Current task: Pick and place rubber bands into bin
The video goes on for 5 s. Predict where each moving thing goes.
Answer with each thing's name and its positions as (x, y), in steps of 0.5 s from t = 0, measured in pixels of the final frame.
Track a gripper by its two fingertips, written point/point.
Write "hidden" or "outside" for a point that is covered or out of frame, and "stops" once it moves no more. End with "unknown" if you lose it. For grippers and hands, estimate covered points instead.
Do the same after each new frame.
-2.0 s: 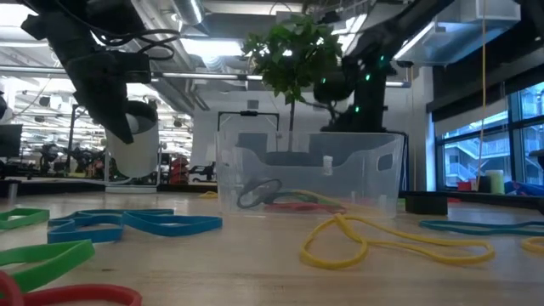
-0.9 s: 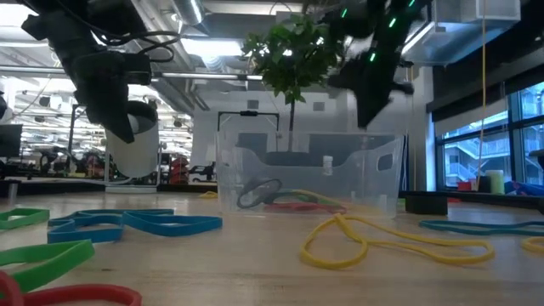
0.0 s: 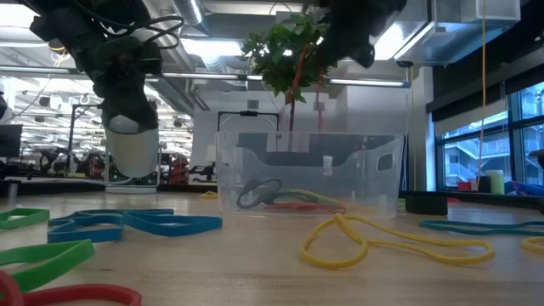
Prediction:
red rubber band: (307, 90) (303, 164) (305, 179) (306, 194) (306, 200) stops
dark blue rubber band: (112, 216) (112, 216) (112, 216) (112, 216) (112, 216) (112, 216) (119, 181) (129, 123) (165, 79) (272, 98) (265, 147)
robot's left gripper: (156, 128)/(156, 128) (156, 128)/(156, 128) (157, 129)/(158, 128) (157, 118)/(157, 118) (141, 91)/(141, 91) (107, 180)/(100, 181) (98, 225)/(94, 228) (86, 167)/(86, 167) (205, 53)/(205, 53) (293, 105)/(293, 105) (262, 154)/(263, 154)
robot's right gripper: (313, 67)/(313, 67) (294, 139)/(295, 140) (285, 120)/(294, 128) (378, 82)/(379, 82) (465, 106)/(465, 106) (490, 117)/(490, 119) (501, 114)/(501, 116) (509, 113)/(508, 115) (508, 113)/(506, 115) (506, 111)/(505, 113) (505, 109)/(504, 111)

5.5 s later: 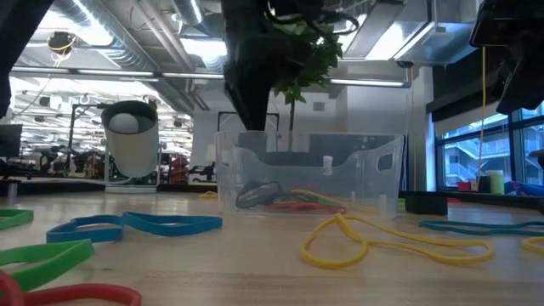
yellow rubber band: (536, 245) (536, 245) (536, 245) (536, 245) (536, 245) (529, 214) (458, 88) (342, 92) (354, 157) (350, 176) (347, 196)
robot's left gripper: (255, 135)/(260, 133) (225, 53)/(225, 52) (141, 95)/(141, 95) (101, 105)/(101, 105) (87, 96)/(87, 96) (85, 95)/(85, 95) (88, 92)/(88, 92) (89, 92)/(89, 92) (91, 93)/(91, 92) (97, 93)/(97, 93) (104, 84)/(104, 84)
robot's right gripper: (505, 110)/(504, 112) (503, 106)/(502, 108) (456, 60)/(456, 60) (506, 128)/(513, 131) outside outside outside (341, 50)/(341, 50) (356, 125)/(359, 125) (345, 91)/(358, 93) (405, 25)/(405, 26)

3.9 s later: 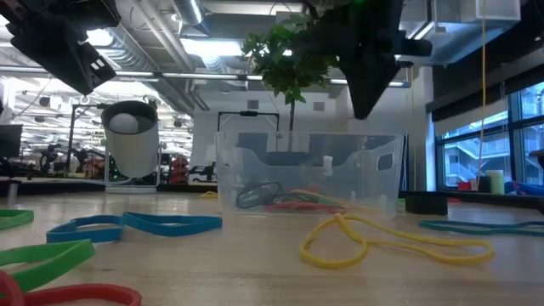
yellow rubber band: (354, 153) (351, 172) (347, 192) (346, 200) stops
green rubber band: (12, 218) (12, 218) (12, 218) (12, 218) (12, 218) (25, 197) (46, 162) (68, 128) (252, 65) (266, 150) (264, 164)
robot's left gripper: (89, 92)/(89, 92) (96, 94)/(96, 94) (101, 89)/(101, 89) (114, 76)/(114, 76) (87, 123)/(87, 121) outside/(17, 192) outside/(4, 235) (90, 138)/(91, 138) (252, 69)/(252, 69) (276, 139)/(278, 137) (265, 95)/(270, 89)
robot's right gripper: (360, 121)/(361, 121) (344, 106)/(358, 106) (388, 32)/(388, 33) (479, 68)/(479, 68) (522, 110)/(521, 111) outside outside outside (510, 117)/(509, 118) (510, 117)/(509, 119) (506, 110)/(505, 112)

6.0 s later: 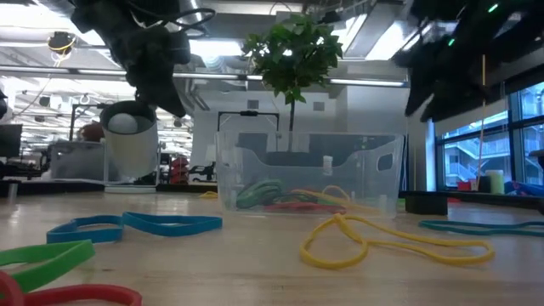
red rubber band: (444, 201) (444, 201) (444, 201) (444, 201) (442, 199) (435, 191) (427, 183) (415, 162) (385, 107) (352, 121) (339, 173)
robot's left gripper: (184, 116)/(184, 116) (184, 115)/(184, 115) (184, 114)/(184, 114) (184, 114)/(184, 114) (183, 118)/(183, 117) (182, 119)/(182, 119) (184, 116)/(184, 116) (186, 114)/(186, 114) (180, 107)/(180, 107) (170, 100)/(170, 100) (165, 97)/(165, 97)
robot's right gripper: (406, 118)/(421, 123) (430, 179)/(447, 178) (442, 207)/(458, 207) (438, 200)/(439, 200) (435, 187)/(444, 187) (444, 204)/(464, 206) (443, 205)/(443, 205) (416, 140)/(416, 140) (383, 52)/(383, 52) (348, 71)/(348, 71) (327, 141)/(331, 143)

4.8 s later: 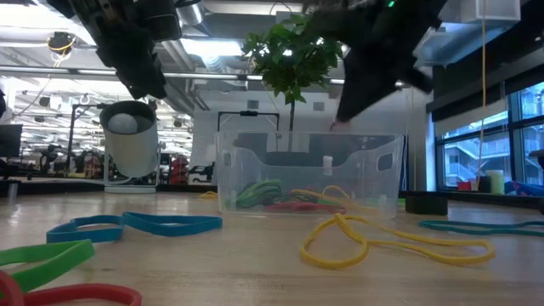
red rubber band: (335, 159) (345, 193) (347, 200) stops
blue rubber band: (172, 224) (172, 224) (172, 224) (172, 224) (172, 223) (172, 223) (252, 67) (306, 87) (314, 173) (318, 192) (318, 192)
robot's left gripper: (165, 97)/(165, 96) (166, 98)/(164, 96) (175, 57)/(173, 54) (169, 84)/(169, 81) (157, 190)/(161, 184) (153, 240)/(154, 240) (242, 62)/(242, 61) (333, 89)/(333, 89) (317, 155)/(321, 152) (267, 82)/(266, 76) (166, 40)/(166, 40)
robot's right gripper: (339, 122)/(340, 123) (324, 128)/(337, 135) (411, 51)/(415, 57) (542, 23)/(541, 26) outside outside outside outside outside (425, 78)/(426, 81) (347, 83)/(350, 87)

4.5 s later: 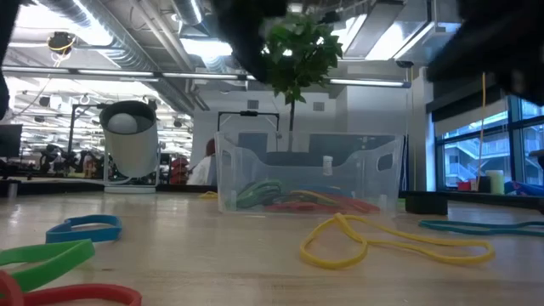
wide black rubber band: (426, 205) (426, 205) (426, 205) (434, 204) (417, 154) (390, 134) (368, 158) (346, 182) (337, 192) stops
robot's left gripper: (267, 82)/(266, 76) (166, 40)/(166, 40) (121, 69)/(121, 69) (123, 67)/(123, 67) (130, 60)/(130, 60) (135, 61)/(135, 61) (141, 53)/(140, 53) (143, 40)/(143, 40) (117, 58)/(116, 57) outside outside
robot's right gripper: (425, 78)/(426, 81) (347, 83)/(350, 87) (415, 133)/(427, 137) (433, 201)/(444, 205) (451, 181)/(451, 181) (347, 72)/(347, 73) (331, 121)/(336, 123) (392, 69)/(399, 73) (503, 115)/(503, 116) (533, 150)/(533, 150) outside

